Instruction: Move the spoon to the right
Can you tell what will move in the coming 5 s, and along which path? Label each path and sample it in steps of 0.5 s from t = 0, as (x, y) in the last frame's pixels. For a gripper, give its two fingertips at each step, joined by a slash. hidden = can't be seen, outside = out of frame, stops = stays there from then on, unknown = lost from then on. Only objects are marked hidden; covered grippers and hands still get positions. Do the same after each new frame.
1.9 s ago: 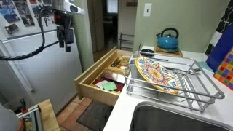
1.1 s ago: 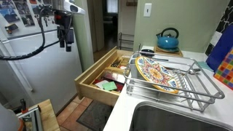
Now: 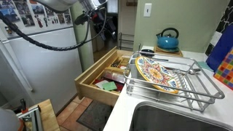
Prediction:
gripper: (115, 39)/(106, 40) (123, 42)/(113, 43) (137, 47)/(125, 45) (142, 47)/(129, 45) (143, 48)/(133, 48) (141, 48)/(137, 48) (141, 47)/(140, 47) (142, 45)/(140, 46) (142, 44)/(140, 44) (145, 48)/(135, 49) (142, 50)/(137, 50)

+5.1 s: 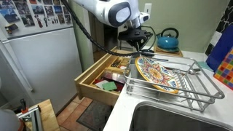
gripper: (141, 50)/(138, 50) (140, 50)/(139, 50) (140, 42)/(139, 43) (142, 45)/(137, 45) (144, 47)/(133, 45) (141, 49)/(129, 48) (143, 47)/(131, 47) (143, 48)/(130, 48) (141, 50)/(133, 50) (139, 52)/(135, 52) (139, 50)/(137, 50)

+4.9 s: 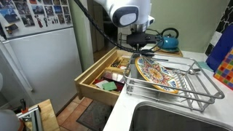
metal spoon: (137, 55) (137, 55) (137, 55) (137, 55) (137, 55) (136, 56) (136, 56) (136, 54) (135, 52) (135, 50) (134, 49)
gripper: (138, 51)/(137, 51) (139, 49)/(138, 49) (138, 46)/(137, 46) (140, 49)/(134, 49) (140, 49)/(130, 49) (139, 50)/(131, 50) (140, 50)/(133, 50) (137, 52)/(134, 52) (137, 50)/(135, 49) (136, 42)/(134, 42) (137, 36)/(134, 36)

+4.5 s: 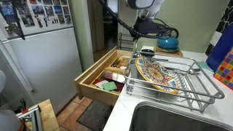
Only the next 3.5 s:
metal spoon: (135, 50) (134, 49) (133, 48) (132, 48) (132, 51) (131, 55) (131, 59) (130, 62)
gripper: (136, 41)/(134, 41) (137, 36)/(134, 36) (134, 35)/(132, 35) (132, 38)/(129, 38) (131, 41)/(128, 41) (129, 43)/(127, 43) (132, 44)/(124, 44) (139, 37)/(125, 37)

